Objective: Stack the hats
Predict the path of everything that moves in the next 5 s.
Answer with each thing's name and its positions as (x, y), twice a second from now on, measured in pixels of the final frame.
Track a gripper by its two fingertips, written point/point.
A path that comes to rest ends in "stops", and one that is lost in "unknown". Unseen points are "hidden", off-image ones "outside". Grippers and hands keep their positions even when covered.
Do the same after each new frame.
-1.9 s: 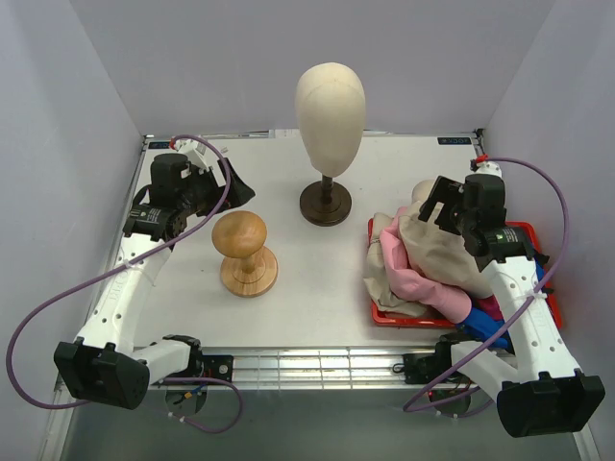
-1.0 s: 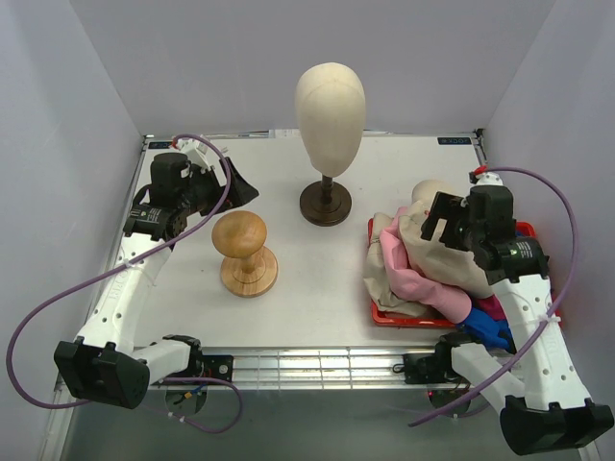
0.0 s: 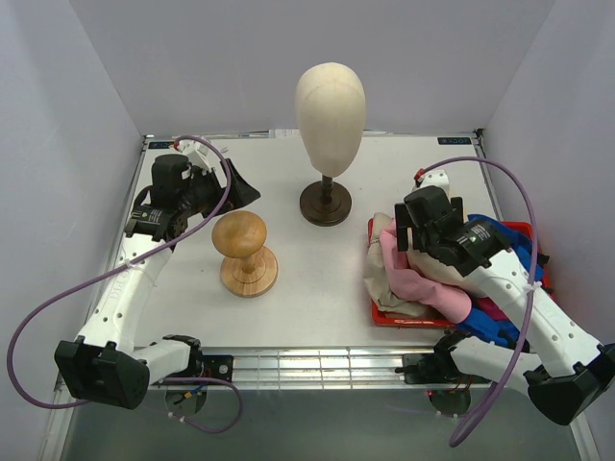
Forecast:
cream bucket hat: (447, 243) (448, 243) (449, 243) (434, 225) (409, 163) (387, 90) (345, 79) (334, 86) (332, 95) (329, 103) (326, 111)
robot's left gripper: (233, 201)/(258, 193) (233, 203)/(258, 195) (233, 204)/(258, 196) (239, 199)/(260, 192) (246, 179)/(266, 171) (247, 172)/(267, 164) (247, 164)/(267, 155) (247, 156)/(266, 146) (253, 146)/(271, 134) (258, 132)/(275, 118) (264, 123)/(279, 109)
robot's right gripper: (407, 236)/(443, 233) (396, 239)/(429, 232) (411, 240)/(415, 239) (413, 200)/(413, 200) (422, 133)/(422, 133) (417, 59)/(417, 59) (367, 22)/(367, 22) (355, 36)/(355, 36) (344, 55)/(344, 55) (334, 72)/(340, 71) (331, 76)/(359, 71)

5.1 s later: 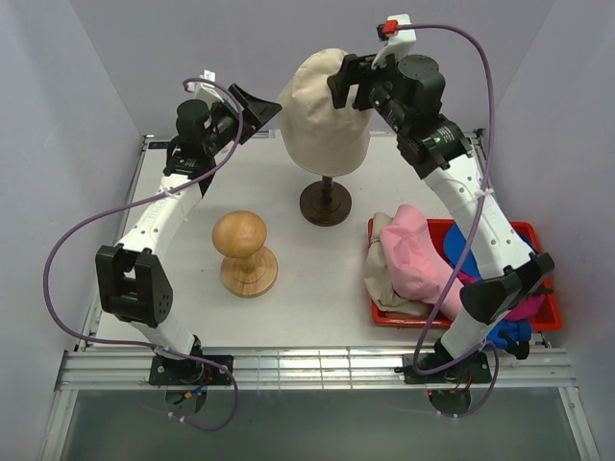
robot's left gripper: (264, 120)/(279, 106) (268, 117)/(281, 103) (273, 112)/(283, 98) (277, 112)/(283, 101) (280, 108)/(281, 106) (281, 108)/(281, 108) (281, 110)/(281, 110) (281, 114)/(281, 114) (282, 116)/(282, 116) stops
robot's right gripper: (330, 78)/(363, 72) (374, 69)/(405, 73) (375, 101)/(388, 114) (372, 103)/(375, 119) (372, 104)/(372, 118) (372, 106)/(371, 118) (367, 113)/(366, 118) (369, 108)/(366, 119) (369, 109)/(366, 116) (368, 110)/(367, 112) (366, 121)/(366, 121)

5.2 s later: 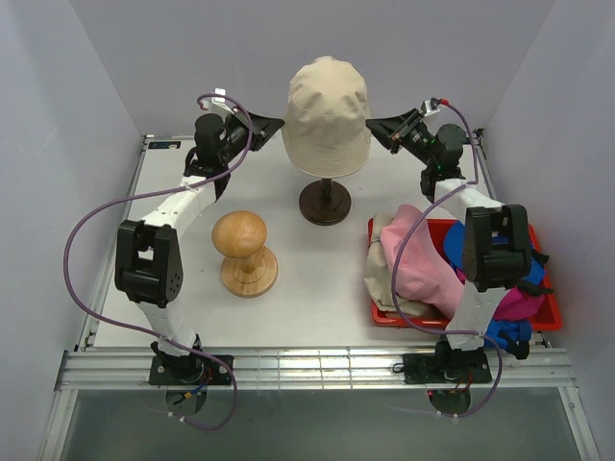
pink bucket hat: (421, 265) (421, 265) (421, 265) (421, 265) (421, 265) (423, 268) (426, 269) (424, 246) (418, 192) (415, 106) (379, 88)
robot's left gripper: (281, 122)/(281, 122) (271, 123)/(275, 117) (261, 122)/(270, 112) (248, 134)/(258, 124) (241, 153)/(252, 143) (241, 165)/(252, 155) (242, 165)/(253, 155) (245, 165)/(255, 156) (248, 155)/(258, 147) (261, 136)/(270, 125) (304, 113)/(305, 100)
robot's right gripper: (366, 122)/(366, 122) (366, 121)/(366, 125) (382, 117)/(385, 130) (402, 167)/(419, 176) (388, 255)/(411, 255) (384, 265)/(408, 262) (396, 263)/(400, 262) (414, 229)/(414, 229) (436, 152)/(436, 152) (441, 64)/(441, 64) (404, 27)/(404, 27)

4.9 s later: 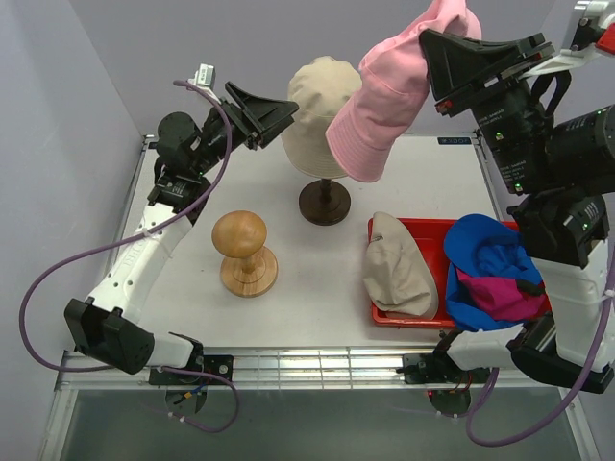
pink bucket hat: (396, 85) (354, 89) (344, 86) (343, 83) (344, 83) (356, 79) (362, 70) (341, 69) (328, 90) (325, 97) (325, 98)
robot's left gripper: (292, 117)/(297, 104) (311, 113)/(304, 96) (304, 124)/(292, 106) (305, 131)/(291, 111) (310, 116)/(302, 103) (332, 85)/(332, 85) (343, 72)/(343, 72) (309, 54)/(309, 54) (295, 82)/(295, 82) (287, 102)/(287, 102) (286, 111)/(286, 110)
robot's right gripper: (426, 28)/(426, 28) (374, 29)/(374, 29) (375, 19)/(375, 19) (372, 16)/(372, 16) (369, 19)/(369, 19) (378, 41)/(378, 41) (393, 40)/(393, 40) (370, 45)/(375, 45) (360, 49)/(377, 49) (362, 82)/(385, 83) (383, 97)/(397, 106)

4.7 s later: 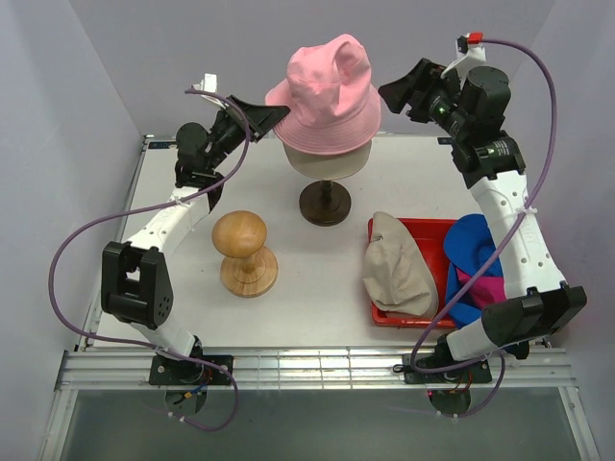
pink bucket hat: (325, 98) (325, 99) (326, 99) (326, 99) (325, 99) (324, 101) (325, 107) (327, 113) stops
robot's left gripper: (287, 107)/(287, 107) (284, 113)/(286, 111) (278, 113)/(283, 108) (273, 110)/(278, 105) (270, 109)/(274, 105) (272, 112)/(272, 112) (274, 121)/(274, 121) (277, 128)/(277, 128) stops
robot's right gripper: (379, 88)/(401, 94) (382, 98)/(391, 111) (378, 102)/(381, 117) (378, 101)/(379, 113) (377, 105)/(377, 110) (376, 108)/(376, 110) (374, 119)/(374, 119) (374, 125)/(374, 125) stops

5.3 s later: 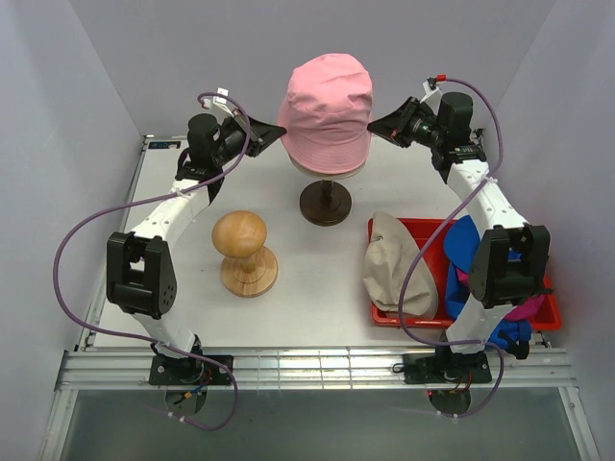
khaki bucket hat with logo: (397, 269) (397, 269) (397, 269) (397, 269) (397, 269) (397, 269) (398, 252) (401, 215) (386, 160) (358, 122) (339, 114)
robot's left gripper: (282, 131)/(282, 131) (282, 132)/(282, 131) (270, 141)/(277, 134) (265, 141)/(273, 133) (254, 140)/(263, 133) (251, 153)/(259, 146) (251, 159)/(260, 152) (253, 161)/(261, 154) (267, 156)/(275, 148) (298, 143)/(300, 134) (301, 125)/(299, 118)
robot's right gripper: (369, 129)/(369, 129) (370, 128)/(370, 128) (374, 146)/(378, 150) (389, 143)/(400, 149) (388, 237)/(406, 241) (388, 280)/(407, 282) (388, 278)/(393, 278) (404, 217)/(404, 217) (421, 159)/(421, 159) (364, 101)/(364, 101) (369, 79)/(369, 79)

